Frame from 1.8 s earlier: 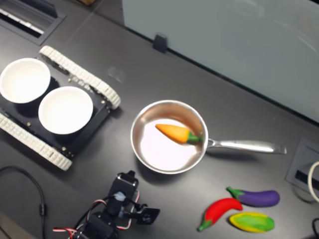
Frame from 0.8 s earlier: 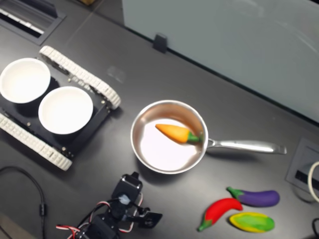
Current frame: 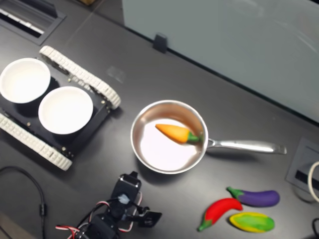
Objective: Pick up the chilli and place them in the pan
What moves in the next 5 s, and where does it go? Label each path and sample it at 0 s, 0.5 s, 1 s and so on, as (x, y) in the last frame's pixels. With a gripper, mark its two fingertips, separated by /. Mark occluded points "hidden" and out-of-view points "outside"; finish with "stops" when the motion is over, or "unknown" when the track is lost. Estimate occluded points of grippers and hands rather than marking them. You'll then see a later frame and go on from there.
black robot gripper: (135, 172)/(134, 175) (135, 173)/(134, 176) (132, 177)/(131, 180) (138, 179)/(137, 182) (146, 180)/(144, 183) (158, 183)/(156, 186) (176, 185)/(174, 188) (194, 188)/(191, 192) (211, 191)/(207, 198) (224, 194)/(217, 207) (233, 196)/(223, 216)

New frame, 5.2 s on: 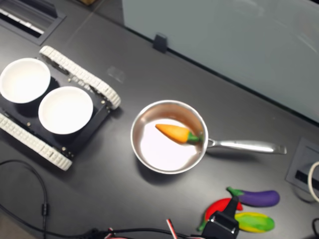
black robot gripper: (236, 196)/(226, 219) (234, 195)/(226, 221) (232, 194)/(225, 222) (228, 194)/(225, 223) (222, 194)/(223, 223) (217, 191)/(221, 221) (210, 192)/(219, 221) (208, 191)/(219, 218) (213, 194)/(220, 217) (219, 201)/(221, 216) (216, 205)/(216, 220)

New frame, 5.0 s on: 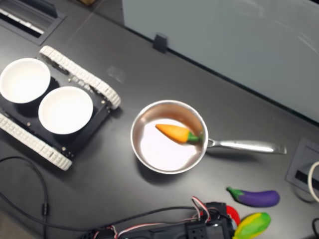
red chilli pepper: (218, 214) (228, 206) (234, 199) (230, 189) (224, 181) (213, 170) (201, 160) (191, 151) (178, 144) (169, 143) (163, 141)
black robot gripper: (216, 205)/(216, 220) (226, 195)/(223, 209) (231, 187)/(226, 200) (230, 178)/(224, 189) (227, 171)/(220, 181) (216, 161)/(209, 171) (205, 153)/(199, 163) (195, 143)/(189, 154) (181, 137)/(175, 147) (172, 135)/(166, 145) (166, 133)/(161, 144)

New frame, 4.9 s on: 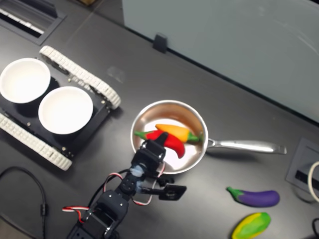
red chilli pepper: (162, 141) (165, 143) (167, 142) (169, 140) (170, 139) (170, 138) (165, 139) (156, 141) stops
black robot gripper: (166, 133)/(160, 143) (168, 135)/(162, 145) (170, 134)/(164, 145) (172, 132)/(166, 143) (173, 131)/(166, 143) (174, 129)/(166, 143) (177, 125)/(166, 143) (179, 121)/(166, 143) (182, 121)/(168, 143) (178, 128)/(165, 147) (169, 136)/(157, 154)

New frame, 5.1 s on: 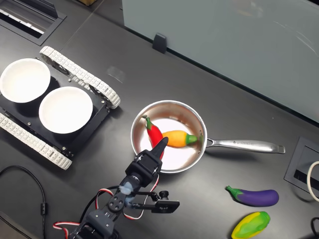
black robot gripper: (167, 137)/(155, 156) (158, 147)/(148, 163) (147, 151)/(138, 167) (137, 157)/(130, 172) (132, 163)/(126, 175) (130, 170)/(127, 177) (131, 171)/(130, 175) stops

